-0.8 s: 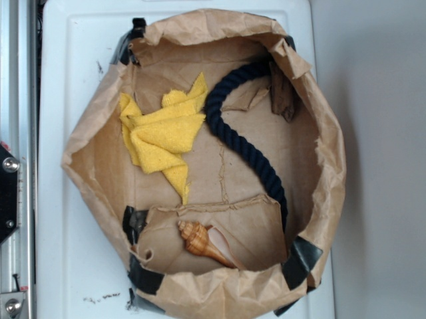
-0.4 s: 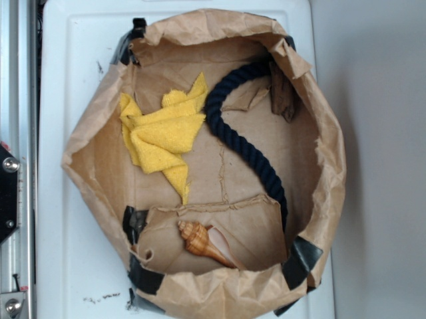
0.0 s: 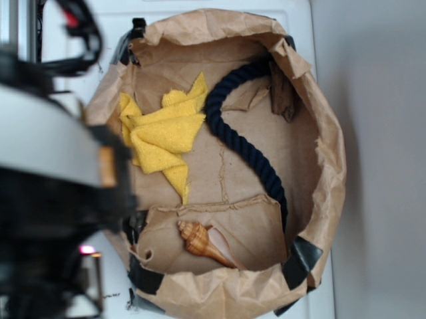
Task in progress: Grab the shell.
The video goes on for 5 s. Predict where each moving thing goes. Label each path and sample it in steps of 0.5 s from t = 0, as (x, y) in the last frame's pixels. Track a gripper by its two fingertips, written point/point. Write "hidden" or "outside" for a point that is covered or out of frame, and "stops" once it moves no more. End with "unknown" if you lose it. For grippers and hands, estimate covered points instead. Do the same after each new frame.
black robot gripper: (130, 213)/(123, 143) (169, 198)/(171, 125) (208, 183)/(218, 106) (187, 236)/(192, 154) (185, 243)/(188, 159) (221, 226)/(225, 145) (244, 224)/(253, 145) (241, 241)/(259, 164) (208, 245)/(233, 172) (182, 248)/(211, 177) (186, 253)/(213, 184)

